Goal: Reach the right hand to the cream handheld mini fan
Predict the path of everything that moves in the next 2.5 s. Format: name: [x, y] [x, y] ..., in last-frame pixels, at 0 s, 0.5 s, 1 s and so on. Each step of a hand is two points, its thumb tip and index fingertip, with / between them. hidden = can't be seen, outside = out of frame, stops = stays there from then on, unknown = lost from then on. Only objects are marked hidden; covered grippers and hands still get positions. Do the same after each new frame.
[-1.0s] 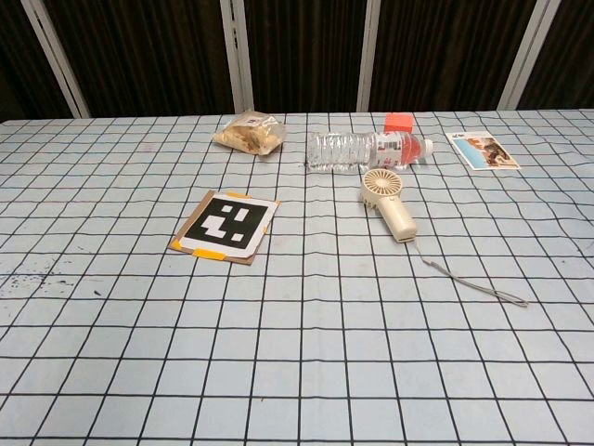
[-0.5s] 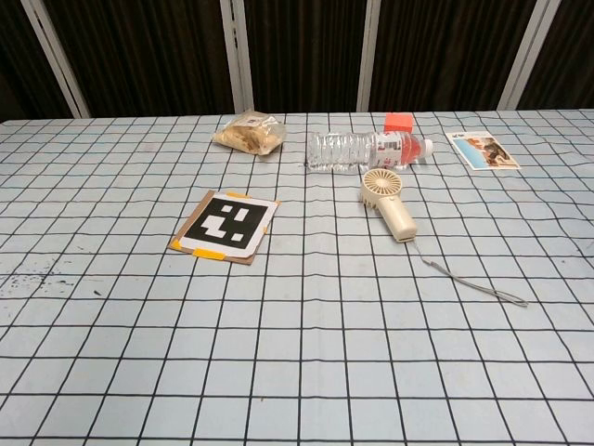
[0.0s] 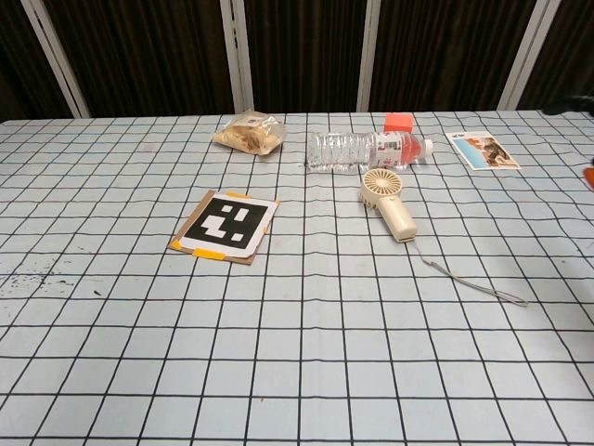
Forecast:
robot hand: [587, 171]/[543, 111] [479, 203]/[442, 166] [431, 221]/[397, 193] [426, 222]/[394, 194] [422, 226]/[390, 196] [419, 233]/[388, 200]

